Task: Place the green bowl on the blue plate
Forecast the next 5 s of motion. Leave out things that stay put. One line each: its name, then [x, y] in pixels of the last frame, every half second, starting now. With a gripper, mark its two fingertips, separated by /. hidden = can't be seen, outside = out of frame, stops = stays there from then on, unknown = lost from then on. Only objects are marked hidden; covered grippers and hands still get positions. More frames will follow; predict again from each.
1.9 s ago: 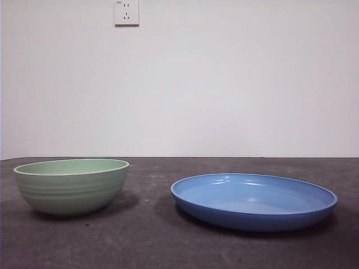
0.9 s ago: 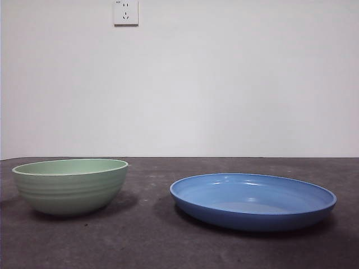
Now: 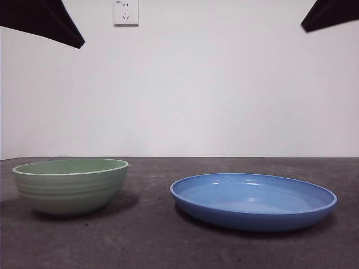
green bowl: [71, 187] [71, 187] [71, 187] [71, 187] [71, 187] [70, 187] [59, 182] [98, 151] [195, 143] [241, 164] [249, 182]
left gripper: [80, 47]/[84, 43] [81, 48]/[87, 40] [61, 70]/[106, 20] [4, 114]/[62, 82] [0, 165]/[47, 154] [0, 182]/[38, 178] [8, 182]/[17, 180] [53, 144]/[60, 143] [150, 139]/[156, 136] [192, 156]/[199, 154] [194, 169]/[216, 165]
right gripper: [302, 25]/[306, 31] [296, 38]/[302, 45] [275, 13]/[318, 66] stops

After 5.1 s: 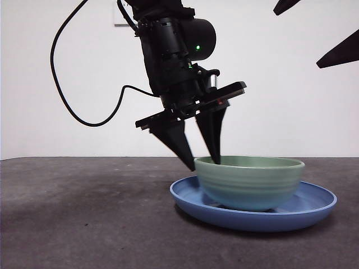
green bowl: [250, 183] [250, 183] [250, 183] [250, 183] [250, 183] [250, 183] [249, 183] [246, 183] [244, 181] [223, 150] [155, 152]
blue plate: [254, 202] [254, 202] [254, 202] [254, 202] [254, 202] [254, 202] [254, 202] [253, 202] [251, 199] [228, 165] [159, 170]
left gripper: [193, 170]/[218, 165] [167, 128]/[223, 111] [57, 0]/[110, 10] [70, 2]/[109, 0] [70, 23]/[111, 0] [71, 30]/[111, 0] [71, 30]/[111, 0] [71, 30]/[111, 0] [71, 30]/[112, 0] [74, 28]/[115, 0] [77, 26]/[117, 0]
right gripper: [275, 13]/[318, 66] [275, 13]/[318, 66] [275, 13]/[318, 66] [276, 15]/[319, 68] [287, 46]/[339, 95] [298, 91]/[347, 139] [300, 131]/[338, 176] [295, 165]/[325, 193] [302, 195]/[313, 198] [281, 164]/[290, 166] [219, 166]/[227, 167]

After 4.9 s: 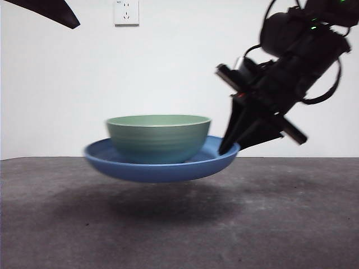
green bowl: [158, 141] [148, 181] stops
blue plate: [162, 157] [153, 200] stops
left gripper: [76, 26]/[117, 0] [79, 25]/[119, 0] [79, 25]/[119, 0] [79, 25]/[119, 0] [79, 25]/[119, 0] [82, 11]/[102, 0] [85, 1]/[89, 0] [75, 2]/[79, 0] [17, 52]/[22, 46] outside outside
right gripper: [220, 153]/[228, 154] [216, 196]/[224, 197] [220, 148]/[254, 170] [271, 27]/[323, 69] outside outside outside outside outside outside outside

